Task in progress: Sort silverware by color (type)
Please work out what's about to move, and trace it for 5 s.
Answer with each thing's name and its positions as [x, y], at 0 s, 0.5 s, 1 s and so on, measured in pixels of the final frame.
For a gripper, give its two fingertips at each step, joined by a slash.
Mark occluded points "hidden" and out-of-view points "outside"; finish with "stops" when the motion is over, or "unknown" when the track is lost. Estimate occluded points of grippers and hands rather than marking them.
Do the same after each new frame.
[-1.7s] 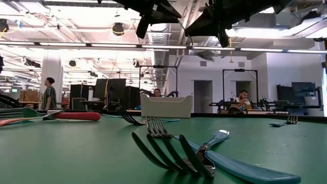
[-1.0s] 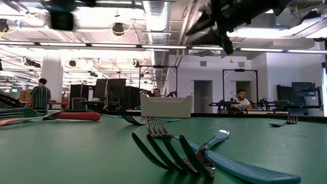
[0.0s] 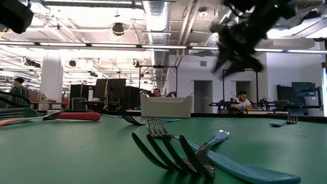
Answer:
blue-handled fork: [284, 123] [284, 123] [283, 123] [248, 98] [170, 35] [146, 10] [137, 8] hidden hidden hidden hidden
robot's left gripper: outside [36, 55]/[42, 42] [61, 55]/[68, 44] [70, 52]/[77, 40] [131, 25]/[135, 13] outside outside outside outside outside outside
robot's right gripper: [211, 74]/[219, 79] [266, 102]/[279, 103] [281, 125]/[297, 124] [265, 122]/[265, 122] [164, 26]/[164, 27] [142, 2]/[142, 3] outside/[141, 0] [150, 24]/[153, 30] [153, 67]/[154, 70] [154, 99]/[152, 98] [155, 114]/[152, 112]

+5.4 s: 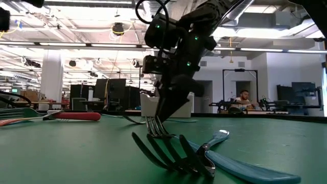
blue-handled fork: [159, 121] [153, 104] [145, 22] hidden hidden hidden hidden hidden hidden hidden hidden
robot's left gripper: outside [52, 41]/[56, 29] [99, 20]/[104, 8] outside outside outside outside outside outside outside outside
robot's right gripper: [159, 124]/[157, 122] [140, 99]/[141, 100] outside outside outside outside outside outside/[120, 8] outside/[119, 12] [122, 3]/[121, 16] [121, 5]/[121, 18]

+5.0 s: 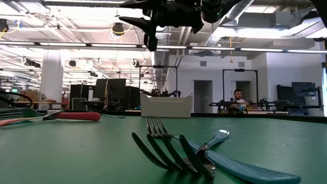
robot's left gripper: outside outside outside outside outside outside outside [43, 44]/[36, 28] [81, 34]/[78, 21] [90, 41]/[89, 31] [84, 43]/[81, 32]
robot's right gripper: [121, 5]/[121, 18] [120, 4]/[120, 18] [120, 7]/[120, 18] [120, 6]/[120, 17] [124, 9]/[125, 21] [159, 22]/[161, 32] [205, 49]/[206, 58] [215, 75]/[213, 85] [205, 90]/[216, 99] [204, 92]/[216, 97] [164, 99]/[178, 104]

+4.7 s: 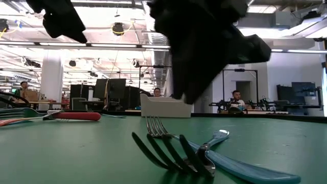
blue-handled fork: [220, 157] [220, 157] [220, 157] [220, 157] [221, 157] [235, 157] [242, 156] [242, 156] [237, 156] [232, 154] [242, 147]
blue-handled fork: [190, 154] [190, 154] [190, 154] [190, 154] [193, 153] [220, 149] [234, 147] [234, 147] [231, 146] [231, 145] [248, 147]
robot's left gripper: [86, 41]/[85, 31] [83, 43]/[81, 33] [80, 48]/[78, 38] [70, 49]/[66, 37] [68, 45]/[64, 33] [67, 45]/[64, 33] [68, 46]/[65, 33] [66, 48]/[62, 36] [47, 49]/[39, 38] [39, 43]/[31, 30] [46, 42]/[40, 29]
robot's right gripper: [180, 96]/[193, 101] [169, 105]/[183, 109] [169, 105]/[183, 109] [162, 105]/[175, 109] [149, 122]/[175, 129] [177, 144]/[197, 146] [239, 130]/[269, 129] [256, 153]/[293, 148] [221, 134]/[260, 134] [184, 123]/[218, 127] [211, 141]/[221, 141]

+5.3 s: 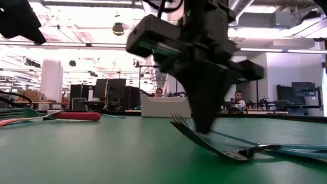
blue-handled fork: [248, 142] [144, 44] [102, 8] [77, 13] [52, 19] [32, 24] hidden hidden hidden hidden hidden
blue-handled fork: [258, 148] [244, 139] stops
robot's left gripper: [45, 42]/[41, 29] [65, 25]/[64, 8] [91, 13]/outside [106, 16]/[110, 8] [107, 15]/[107, 15] outside outside outside outside [25, 74]/[35, 66] [52, 86]/[62, 82]
robot's right gripper: [203, 128]/[204, 129] [132, 38]/[132, 38] [103, 4]/[104, 5] [107, 1]/[107, 2] [114, 10]/[115, 14] [122, 24]/[124, 29] [126, 32]/[128, 37] [118, 79]/[124, 84] [120, 100]/[125, 103] [123, 50]/[127, 55] [156, 50]/[160, 56]

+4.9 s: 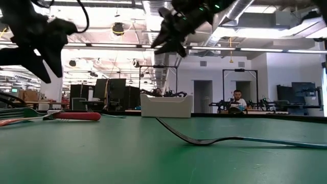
blue-handled fork: [106, 115] [106, 115] [106, 115] [104, 115] [103, 116] [107, 104] [113, 54] [119, 42] [122, 29] [97, 16] [26, 12]
robot's left gripper: [51, 82]/[61, 78] [84, 100]/[92, 96] [96, 111]/[103, 108] [104, 117]/[112, 116] [97, 117]/[101, 117] [109, 107]/[110, 107] [124, 52]/[124, 52] [125, 39]/[125, 39] [112, 33]/[112, 29] outside [69, 14]/[70, 5]
robot's right gripper: [151, 47]/[155, 53] [165, 42]/[169, 49] [172, 43]/[176, 50] [181, 52]/[184, 58] [183, 54]/[187, 60] [181, 49]/[186, 57] [147, 28]/[151, 38] [144, 19]/[148, 30] [154, 40]/[154, 40] [104, 12]/[104, 12] [23, 6]/[24, 6]

